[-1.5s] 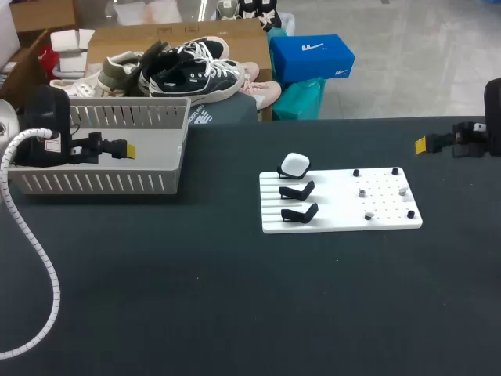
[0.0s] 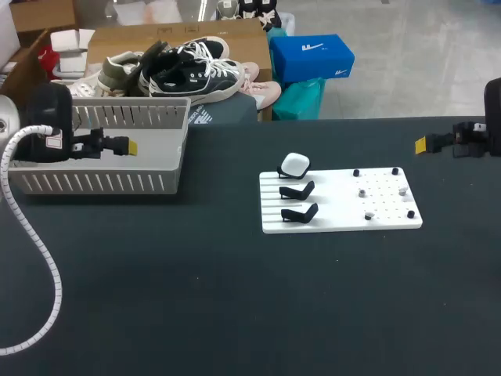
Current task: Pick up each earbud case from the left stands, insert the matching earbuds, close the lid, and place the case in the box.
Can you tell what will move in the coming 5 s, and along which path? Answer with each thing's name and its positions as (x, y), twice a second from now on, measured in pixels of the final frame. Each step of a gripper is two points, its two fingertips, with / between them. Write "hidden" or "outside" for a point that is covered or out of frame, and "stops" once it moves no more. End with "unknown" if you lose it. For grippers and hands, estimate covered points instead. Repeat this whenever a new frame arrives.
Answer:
robot's left gripper: (99, 155)/(134, 151) (127, 117)/(154, 132) (178, 108)/(189, 136) (220, 120)/(220, 152) (244, 136)/(245, 163) (262, 145)/(265, 166) (271, 153)/(274, 170) (278, 158)/(280, 171) (284, 159)/(286, 171) (288, 160)/(290, 172) (289, 161)/(291, 172)

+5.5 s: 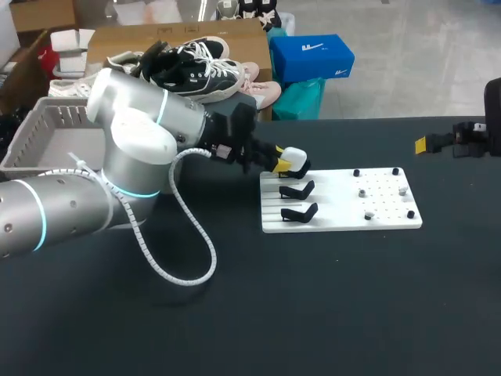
white earbud case: (293, 159) (286, 145) (282, 145) (287, 150) (295, 152) (303, 153) (306, 157) (308, 162) stops
robot's left gripper: (287, 159)/(288, 166) (279, 135)/(280, 143) (278, 147)/(279, 156) (276, 149)/(278, 158) (278, 149)/(280, 158) (298, 152)/(299, 162) (303, 157)/(303, 166) (303, 161)/(304, 171) stops
robot's right gripper: (419, 148)/(453, 151) (419, 148)/(453, 151) (419, 148)/(453, 151) (419, 148)/(453, 151) (419, 148)/(453, 151) (415, 153)/(449, 154) (381, 174)/(414, 163) (352, 176)/(386, 164) (329, 172)/(364, 161) (316, 172)/(350, 160) (312, 170)/(345, 159)

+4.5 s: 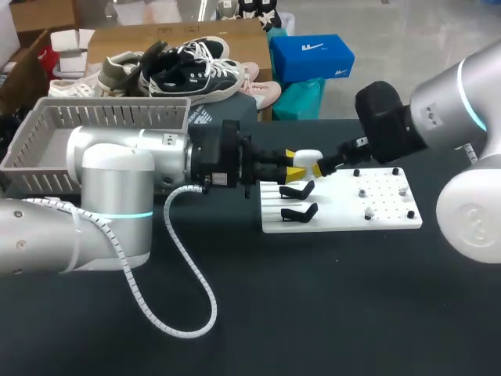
robot's right gripper: (316, 172)/(350, 160) (312, 170)/(345, 159) (310, 169)/(344, 158) (310, 166)/(344, 156) (306, 150)/(340, 139) (354, 142)/(390, 127) (394, 166)/(434, 148) (398, 183)/(437, 163) (400, 191)/(428, 175) (400, 191)/(418, 181) (401, 192)/(415, 184)

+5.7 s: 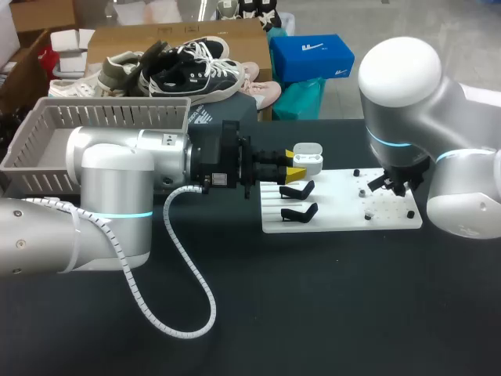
white earbud: (406, 186) (411, 172) hidden hidden hidden hidden (329, 145) hidden hidden (319, 147) (316, 149)
robot's right gripper: (405, 190)/(411, 187) (410, 174)/(417, 170) (390, 150)/(397, 145) (349, 152)/(357, 147) (330, 153)/(338, 148) (337, 151)/(345, 147) (326, 148)/(334, 146) (323, 145)/(331, 143) (323, 145)/(331, 144) (319, 147)/(328, 146) (316, 150)/(324, 150)

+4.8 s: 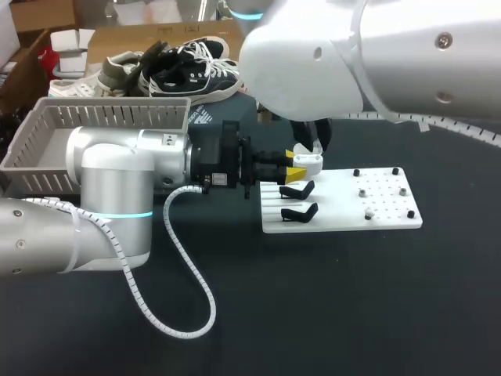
white earbud: (317, 147) (315, 151) (313, 151) (314, 153) (315, 156) stops
robot's right gripper: (316, 148)/(324, 147) (313, 151)/(321, 151) (312, 153)/(320, 153) (314, 153)/(321, 153) (307, 159)/(327, 157) (313, 145)/(335, 144) (345, 157)/(371, 158) (357, 174)/(386, 179) (366, 191)/(396, 202) (362, 200)/(384, 211) (362, 207)/(381, 218)

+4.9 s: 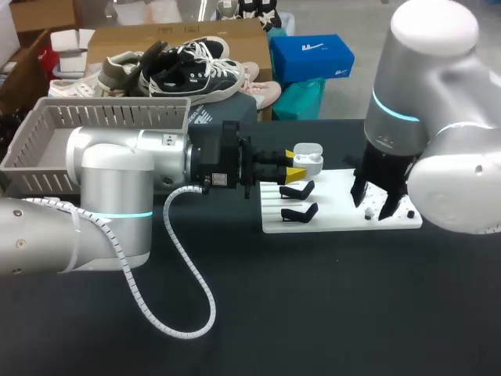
white earbud: (369, 212) (369, 212) (369, 212) (370, 212) (370, 211) (373, 207) (386, 179) (365, 150) (344, 148) (323, 146) (306, 145)
robot's right gripper: (362, 206)/(381, 217) (361, 210)/(378, 220) (362, 213)/(376, 221) (366, 215)/(373, 220) (367, 215)/(373, 219) (372, 207)/(378, 211) (382, 181)/(389, 184) (360, 153)/(368, 155) (320, 146)/(328, 146) (303, 148)/(311, 148) (303, 148)/(311, 147)

